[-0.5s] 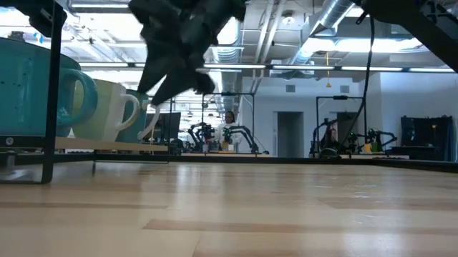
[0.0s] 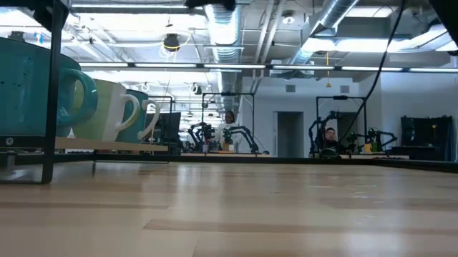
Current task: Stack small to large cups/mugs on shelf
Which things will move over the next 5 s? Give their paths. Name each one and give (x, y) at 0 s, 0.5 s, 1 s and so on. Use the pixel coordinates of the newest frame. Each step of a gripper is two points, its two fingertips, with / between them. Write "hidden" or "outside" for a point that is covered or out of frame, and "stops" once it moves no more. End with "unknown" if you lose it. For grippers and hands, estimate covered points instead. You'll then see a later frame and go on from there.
robot's left gripper: outside outside outside outside (91, 9)/(87, 1) (109, 22)/(107, 15) (114, 37)/(113, 32) (125, 66)/(125, 62) (125, 68)/(126, 65) (124, 67)/(125, 64) (124, 80)/(125, 77)
robot's right gripper: outside/(185, 11) outside outside outside outside/(324, 8) (346, 16)/(341, 27) (341, 30)/(338, 40) (341, 35)/(338, 45) (344, 38)/(341, 48) (363, 15)/(358, 26) (351, 57)/(348, 68)

